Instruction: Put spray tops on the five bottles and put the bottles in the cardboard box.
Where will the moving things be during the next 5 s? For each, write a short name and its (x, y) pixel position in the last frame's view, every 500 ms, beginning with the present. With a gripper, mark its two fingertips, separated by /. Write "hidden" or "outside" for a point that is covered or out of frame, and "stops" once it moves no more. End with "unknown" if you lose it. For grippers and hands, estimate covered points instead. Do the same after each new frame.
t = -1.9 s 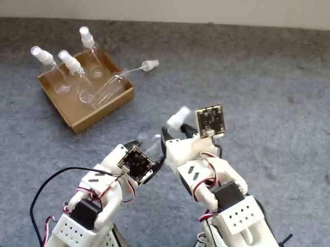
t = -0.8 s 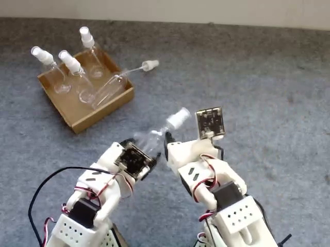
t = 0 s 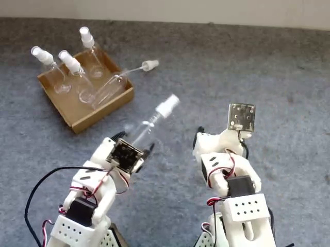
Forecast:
clear spray bottle: (147, 128) (150, 123) (153, 119) (157, 121) (161, 130) (157, 132) (155, 124) (145, 109) (125, 98) (117, 96) (124, 99)
left gripper: (129, 130)/(154, 144) (131, 125)/(158, 138) (133, 119)/(162, 133) (138, 121)/(165, 135) (143, 130)/(167, 146) (141, 131)/(166, 147) (140, 124)/(167, 138) (128, 110)/(160, 118) (111, 107)/(145, 103) (108, 106)/(140, 98) (112, 109)/(146, 104)
right gripper: (199, 128)/(202, 127) (195, 128)/(201, 127) (191, 128)/(200, 128) (188, 122)/(197, 121) (185, 111)/(192, 108) (178, 113)/(184, 109) (176, 115)/(182, 111) (172, 120)/(178, 118) (153, 128)/(158, 126) (136, 137)/(143, 133) (132, 140)/(141, 135)

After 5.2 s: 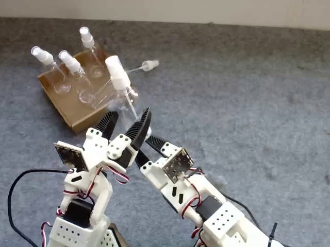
clear spray bottle: (128, 100) (129, 104) (129, 109) (128, 113) (115, 109) (76, 104) (46, 97) (52, 85) (56, 85) (60, 89) (61, 91)
left gripper: (114, 110)/(150, 108) (117, 111)/(153, 109) (118, 112)/(156, 111) (119, 114)/(157, 111) (107, 112)/(144, 108) (67, 106)/(103, 96) (37, 101)/(72, 86) (46, 96)/(77, 83) (50, 94)/(77, 83) (54, 98)/(79, 88) (54, 101)/(78, 92)
right gripper: (132, 141)/(141, 135) (137, 138)/(148, 132) (144, 132)/(154, 126) (151, 127)/(158, 122) (150, 126)/(156, 121) stops

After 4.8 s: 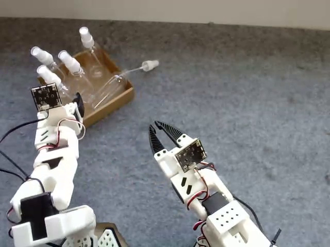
left gripper: (54, 101)/(78, 93) (54, 100)/(78, 92) (57, 104)/(84, 96) (56, 108)/(87, 98) (59, 118)/(91, 112) (62, 130)/(95, 128) (73, 124)/(108, 128) (84, 117)/(120, 125) (90, 104)/(125, 114) (97, 90)/(130, 103) (102, 79)/(133, 94)
right gripper: (151, 125)/(155, 121) (151, 125)/(155, 121) (152, 124)/(156, 121) (152, 124)/(156, 121) (152, 124)/(156, 121) (153, 124)/(157, 120) (158, 121)/(163, 118) (163, 119)/(168, 116) stops

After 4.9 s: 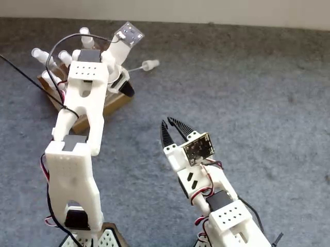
clear spray bottle: (78, 79) (78, 79) (78, 79) (77, 79) (72, 76) (69, 70) (71, 67) (73, 71) stops
left gripper: (102, 80)/(134, 95) (102, 78)/(133, 92) (102, 76)/(132, 90) (101, 75)/(131, 88) (98, 77)/(124, 89) (99, 77)/(121, 89) (102, 78)/(122, 88) (103, 78)/(122, 88) (103, 78)/(123, 89) (97, 72)/(118, 84) (77, 80)/(98, 92)

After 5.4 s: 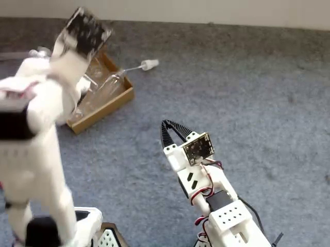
left gripper: (62, 86)/(82, 99) (54, 117)/(72, 125) (66, 132)/(79, 137) (81, 136)/(88, 139) (83, 139)/(88, 142) (82, 151)/(88, 152) (82, 168)/(88, 169) (82, 175)/(89, 175) stops
right gripper: (163, 121)/(166, 120) (184, 108)/(187, 107) (199, 102)/(202, 102) (217, 106)/(220, 106) (224, 120)/(227, 120) (215, 144)/(218, 143) (200, 169)/(203, 168) (197, 172)/(199, 171) (208, 149)/(210, 148) (212, 146)/(215, 146) (210, 162)/(214, 162)

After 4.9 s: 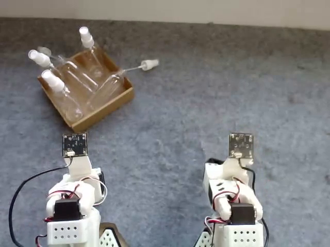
left gripper: (82, 175)/(89, 175) (82, 175)/(89, 175) (82, 175)/(89, 175) (85, 175)/(91, 176) (92, 175)/(98, 176) stops
right gripper: (210, 160)/(213, 159) (213, 173)/(216, 173) (214, 173)/(217, 173) (217, 173)/(220, 173) stops

